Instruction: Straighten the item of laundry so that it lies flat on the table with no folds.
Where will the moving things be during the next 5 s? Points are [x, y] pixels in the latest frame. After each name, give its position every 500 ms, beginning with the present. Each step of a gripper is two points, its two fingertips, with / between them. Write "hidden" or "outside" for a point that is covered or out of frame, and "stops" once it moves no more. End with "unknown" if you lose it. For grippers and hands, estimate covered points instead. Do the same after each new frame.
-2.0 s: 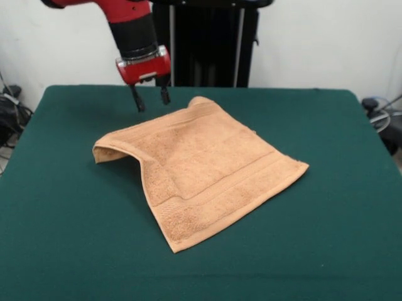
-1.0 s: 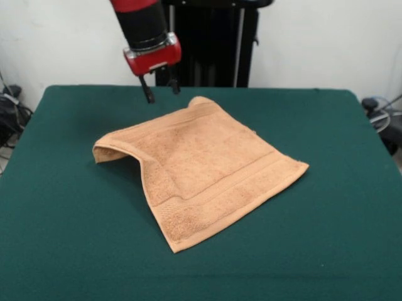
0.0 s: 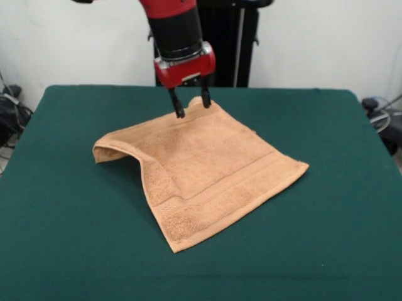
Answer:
orange towel: [202, 167] [202, 167] [202, 167] [202, 167] [202, 167] [200, 167] [199, 165] [195, 160] stops
gripper: [206, 105]/[187, 113] [209, 118]/[190, 126] [198, 126]/[179, 134] [173, 127]/[153, 133] [165, 125]/[145, 131] [167, 123]/[149, 128] [172, 120]/[155, 125] [175, 121]/[159, 125] [175, 121]/[159, 123] [167, 115]/[150, 118] [152, 102]/[134, 106]

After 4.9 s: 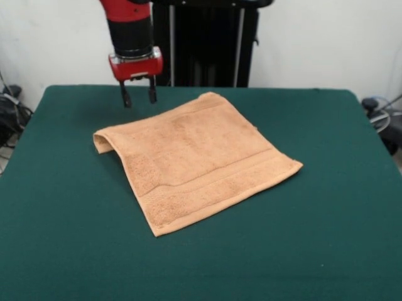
gripper: [153, 102]/[135, 106] [159, 108]/[141, 113] [168, 116]/[149, 122] [175, 119]/[158, 127] [179, 122]/[162, 131] [185, 126]/[168, 135] [180, 125]/[163, 135] [171, 129]/[153, 139] [167, 131]/[149, 142] [160, 136]/[141, 146] [157, 140]/[139, 151]

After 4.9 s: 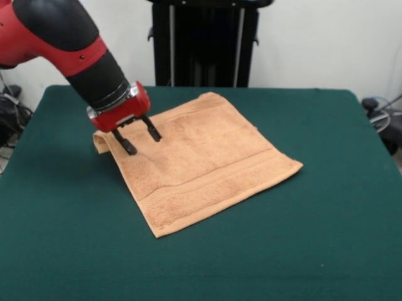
gripper: [157, 140]/[139, 150] [148, 150]/[128, 161] [124, 169]/[103, 180] [113, 177]/[92, 189] [114, 182]/[94, 194] [116, 182]/[97, 194] [123, 183]/[105, 195] [132, 178]/[114, 191] [140, 171]/[123, 184] [151, 158]/[136, 172] [153, 155]/[139, 170]

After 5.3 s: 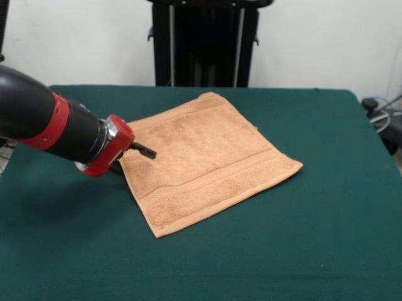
gripper: [153, 157]/[140, 173] [159, 173]/[144, 189] [167, 188]/[151, 206] [170, 193]/[153, 210] [171, 194]/[154, 212] [166, 213]/[166, 214] [168, 215]/[168, 215] stops

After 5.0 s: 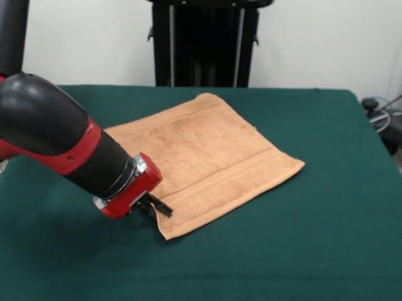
orange towel: [194, 160] [195, 162] [196, 166] [196, 167] [196, 168] [197, 170] stops
gripper: [168, 216]/[168, 216] [171, 220]/[171, 220] [178, 226]/[178, 226] [180, 229]/[180, 229] [182, 231]/[182, 231] [185, 234]/[185, 234] stops

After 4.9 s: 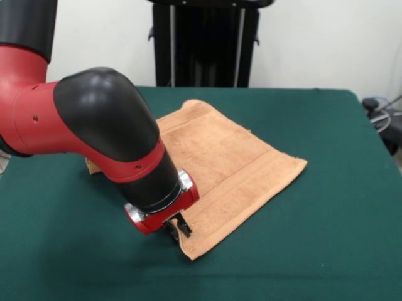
gripper: [186, 237]/[186, 237] [186, 237]/[186, 237] [186, 238]/[186, 238] [186, 239]/[186, 239] [186, 240]/[186, 240] [186, 241]/[186, 241] [186, 242]/[186, 242] [187, 244]/[187, 244] stops

